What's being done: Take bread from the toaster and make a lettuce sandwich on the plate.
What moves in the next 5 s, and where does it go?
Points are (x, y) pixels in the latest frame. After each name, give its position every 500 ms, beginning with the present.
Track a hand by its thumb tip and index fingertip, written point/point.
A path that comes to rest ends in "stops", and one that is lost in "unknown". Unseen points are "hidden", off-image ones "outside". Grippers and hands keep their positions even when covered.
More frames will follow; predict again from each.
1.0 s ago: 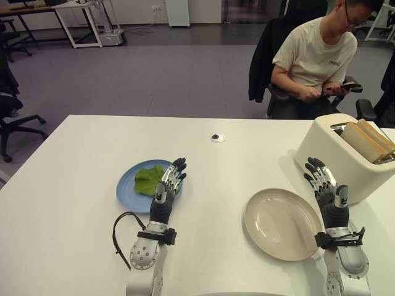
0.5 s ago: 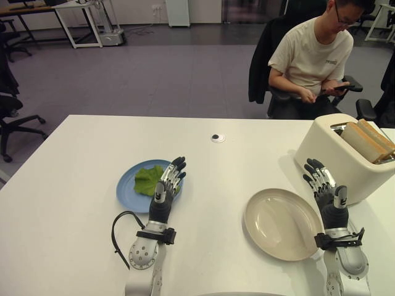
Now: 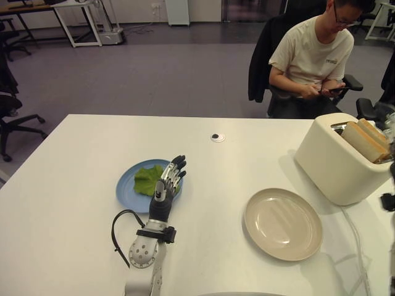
first bread slice: (372, 142) (372, 142) (372, 142) (373, 142) (370, 99) (327, 166) (293, 228) (287, 228) stops
green lettuce leaf: (155, 181) (155, 181) (155, 181) (155, 181) (155, 181) (155, 181) (155, 181) (152, 182) (178, 189) (252, 206) (288, 221)
beige plate: (283, 224) (283, 224) (283, 224) (283, 224) (283, 224) (283, 224) (287, 229) stops
left robot hand: (160, 182)/(180, 157) (159, 186)/(178, 158) (156, 189)/(175, 161) (156, 190)/(175, 162) (156, 190)/(175, 161) (161, 183)/(170, 151) (168, 184)/(158, 153) (154, 185)/(147, 165) (179, 183)/(182, 172) (256, 196)/(264, 181) (298, 218)/(304, 191)
right robot hand: outside outside (386, 154)/(389, 131) (388, 156)/(386, 128) outside (312, 215)/(293, 197) (318, 207)/(294, 197) (354, 169)/(312, 165) (382, 137)/(342, 124) (371, 133)/(365, 109) (361, 143)/(376, 119)

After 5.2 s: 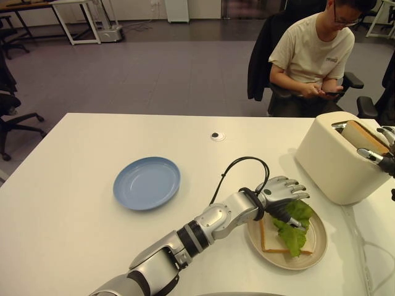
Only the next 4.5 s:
first bread slice: (285, 229) (285, 229) (285, 229) (285, 229) (286, 232) (287, 233) (287, 234) (288, 234) (280, 226) (263, 185)
second bread slice: (362, 146) (362, 142) (358, 91) (305, 203) (288, 228) (286, 229) (286, 229) (286, 229) (278, 222) (261, 181)
green lettuce leaf: (293, 226) (292, 223) (292, 222) (292, 223) (292, 226) (292, 226) (292, 226) (293, 225) (286, 218) (270, 179)
beige plate: (287, 231) (287, 231) (287, 231) (287, 231) (288, 233) (288, 234) (289, 234) (289, 234) (281, 227) (265, 186)
left robot hand: (305, 229)/(309, 196) (306, 223)/(307, 185) (309, 221)/(327, 153) (291, 274)/(322, 200) (271, 292)/(303, 246) (259, 284)/(284, 255) (248, 271)/(265, 255) (234, 263)/(244, 258) (233, 267)/(239, 264) (243, 221)/(247, 216)
right robot hand: (358, 150)/(378, 129) (362, 144)/(374, 130) (384, 86)/(393, 77) (312, 185)/(312, 173) (293, 202)/(282, 196) (307, 205)/(296, 197) (325, 209)/(319, 196) (339, 234)/(334, 218) (328, 275)/(316, 261) (291, 223)/(283, 214)

